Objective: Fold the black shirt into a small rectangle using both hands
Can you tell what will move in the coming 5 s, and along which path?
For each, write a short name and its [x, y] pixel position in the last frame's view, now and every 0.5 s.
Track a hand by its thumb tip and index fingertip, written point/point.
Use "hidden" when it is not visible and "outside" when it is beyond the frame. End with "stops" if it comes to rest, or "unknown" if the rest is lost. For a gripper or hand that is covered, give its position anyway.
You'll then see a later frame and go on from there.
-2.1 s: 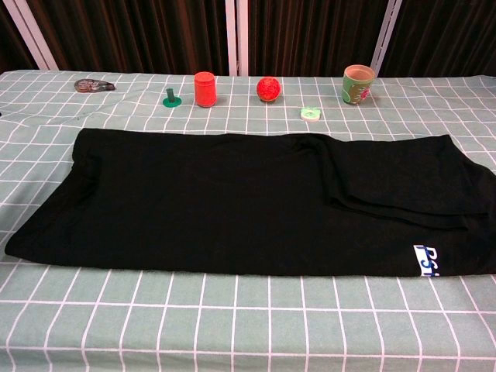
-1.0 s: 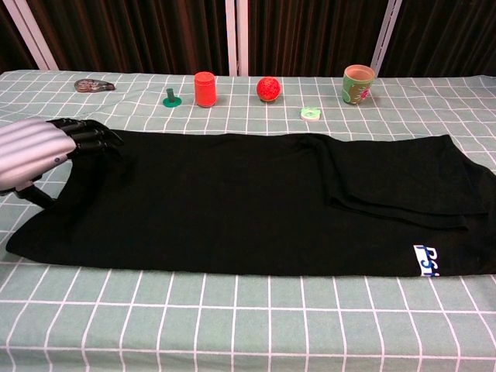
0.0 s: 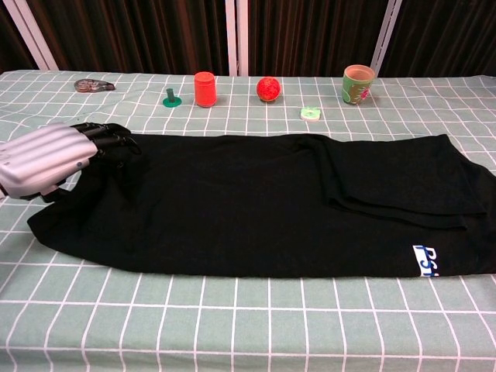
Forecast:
black shirt: [260, 206] [236, 208] [170, 209] [156, 207] [181, 198] [206, 204] stops
left robot hand: [84, 200]/[140, 153] [47, 186]/[105, 140] outside outside [134, 112]/[172, 97] [252, 145]/[275, 133] [242, 142]/[272, 80] [129, 153]/[155, 62] [31, 177]/[51, 86] [17, 192]/[36, 100] [26, 200]/[47, 110]
right robot hand: outside outside outside outside outside outside outside [456, 173]/[414, 122] [330, 172]/[282, 124] [282, 197]/[231, 145] [339, 224]/[286, 168]

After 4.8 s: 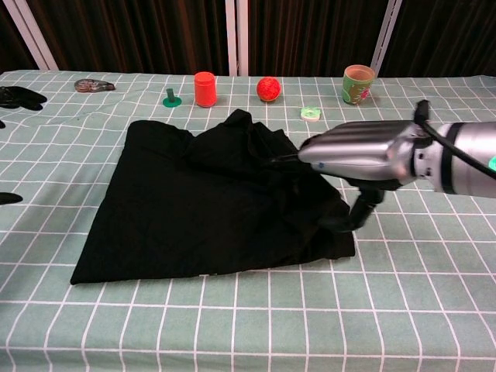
black shirt: [208, 203] [208, 203] [208, 203] [208, 203] [209, 202] [215, 199] [215, 199] [215, 199] [216, 199] [216, 198] [190, 198]
left robot hand: [22, 199]/[42, 109] [33, 202]/[53, 112] [21, 203]/[38, 114] [2, 207]/[18, 119] [0, 208]/[15, 119] [6, 211]/[24, 122] [28, 219]/[64, 143] [81, 217]/[127, 152] [111, 213]/[157, 155] [115, 215]/[149, 171] [87, 203]/[115, 170]
right robot hand: [319, 222]/[267, 164] [370, 226]/[313, 174] [307, 143]/[267, 113] [284, 153]/[249, 120] [282, 146]/[260, 118] [343, 146]/[335, 138] [419, 116]/[389, 68] outside outside outside outside

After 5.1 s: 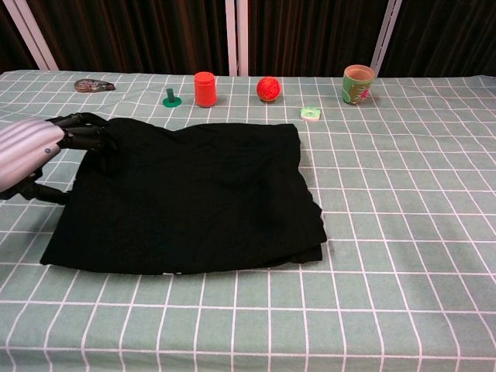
black shirt: [184, 198] [128, 194] [149, 181] [199, 197] [200, 196] [200, 197] [201, 198] [201, 198] [206, 199] stops
left robot hand: [80, 200]/[107, 169] [21, 156]/[48, 133] [91, 128]/[130, 105] [219, 160]/[239, 143] [242, 160]/[284, 82] [230, 152]/[256, 114] [226, 141]/[246, 122] [217, 169]/[252, 142] [246, 227]/[278, 198] [214, 196]/[240, 177] [146, 114]/[167, 111]

